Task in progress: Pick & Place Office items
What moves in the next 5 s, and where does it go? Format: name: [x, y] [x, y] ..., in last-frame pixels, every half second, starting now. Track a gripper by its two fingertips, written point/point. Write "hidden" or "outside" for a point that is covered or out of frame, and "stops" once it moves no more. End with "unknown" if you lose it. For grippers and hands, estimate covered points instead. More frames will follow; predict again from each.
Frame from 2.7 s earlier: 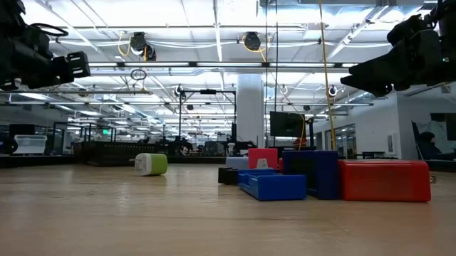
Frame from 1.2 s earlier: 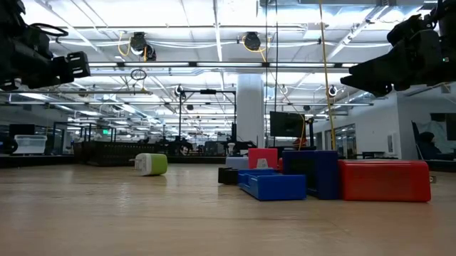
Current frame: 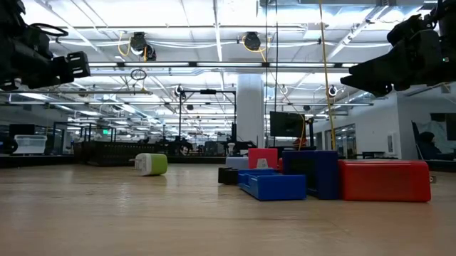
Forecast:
robot's right gripper: [350, 72]/[343, 81] [350, 72]/[343, 81] [350, 70]/[343, 82] [350, 40]/[342, 58] [378, 16]/[356, 51] [327, 80]/[320, 97] [289, 161]/[300, 164] [328, 183]/[326, 177] [331, 184]/[326, 177] [326, 181]/[321, 177] [322, 178]/[318, 175]

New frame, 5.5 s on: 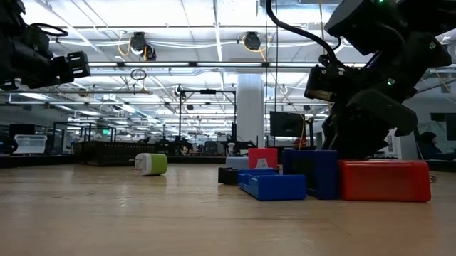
small red charger: hidden [331, 156] [303, 117] [276, 78] [264, 61] [234, 47] [219, 68] [222, 68] [226, 68] [227, 67] [187, 79]
robot's left gripper: [61, 80]/[72, 79] [61, 80]/[72, 79] [61, 80]/[72, 79] [63, 80]/[73, 78] [126, 63]/[124, 53] [138, 70]/[135, 58] [187, 72]/[188, 51] [222, 82]/[232, 65] [226, 76]/[236, 60] [230, 69]/[233, 62] [200, 68]/[205, 66]
robot's right gripper: [321, 177]/[317, 175] [318, 161]/[314, 162] [283, 77]/[278, 82] [269, 81]/[266, 83] [257, 59]/[253, 60] [219, 53]/[219, 44] [213, 79]/[215, 64] [215, 78]/[217, 61] [220, 76]/[223, 60] [220, 77]/[223, 62] [216, 69]/[228, 58]

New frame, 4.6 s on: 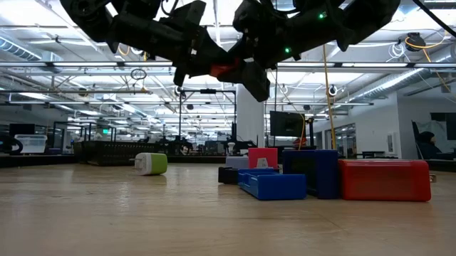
small red charger: [227, 67] [177, 82] [128, 98] [108, 119] hidden hidden hidden hidden hidden hidden hidden
robot's left gripper: [229, 69]/[233, 62] [190, 66]/[195, 64] [129, 98]/[136, 96] [104, 121]/[113, 121] [96, 126]/[111, 127] [116, 118]/[127, 117] [153, 90]/[158, 84] [156, 86]/[160, 79] stops
robot's right gripper: [219, 77]/[224, 61] [217, 68]/[229, 57] [219, 62]/[229, 53] [214, 61]/[224, 55] [214, 61]/[224, 55] [211, 59]/[218, 55] [228, 95]/[231, 100] [265, 120]/[256, 122] [265, 151]/[255, 153] [264, 157]/[258, 156] [265, 156]/[257, 155]

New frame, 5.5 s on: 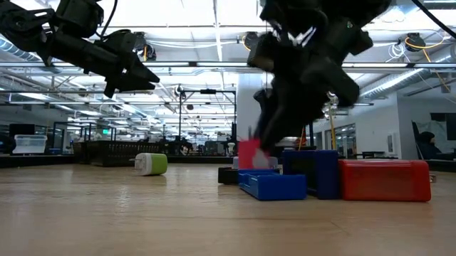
pink charger: [254, 155] [234, 94] [228, 72] [232, 78] [232, 77] [229, 72] [227, 70] [226, 70] [226, 69] [201, 76] [155, 92]
robot's left gripper: [155, 87]/[160, 81] [165, 87]/[166, 79] [191, 75]/[190, 66] [220, 78]/[220, 71] [233, 85]/[237, 81] [237, 78]/[241, 72] [238, 77]/[241, 71] [239, 74]/[240, 71] [237, 74]/[239, 71] [205, 73]/[210, 72] [154, 99]/[161, 97]
robot's right gripper: [259, 140]/[252, 140] [233, 62]/[232, 65] [234, 71]/[236, 72] [234, 71]/[236, 72] [233, 68]/[235, 69] [228, 59]/[230, 61] [228, 59]/[230, 61] [228, 59]/[230, 61] [229, 62]/[233, 64] [234, 70]/[238, 71] [233, 69]/[238, 70]

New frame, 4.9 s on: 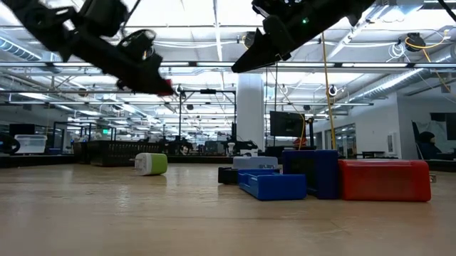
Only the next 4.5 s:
pink charger: [165, 87] [117, 112] [97, 123] hidden hidden hidden hidden hidden hidden hidden
gray charger: [255, 164] [255, 164] [255, 164] [255, 164] [254, 164] [252, 164] [249, 164] [247, 164] stops
robot's left gripper: [166, 94]/[172, 92] [116, 119]/[127, 117] [94, 128]/[107, 128] [91, 129]/[106, 129] [105, 130]/[116, 130] [127, 127]/[137, 124] [134, 122]/[144, 118] stops
robot's right gripper: [233, 69]/[238, 70] [232, 66]/[236, 68] [231, 64]/[235, 66] [230, 63]/[235, 65] [241, 72]/[240, 80] [258, 111]/[249, 122] [278, 156]/[275, 161] [260, 150]/[261, 150] [251, 162]/[252, 157] [257, 172]/[256, 168]

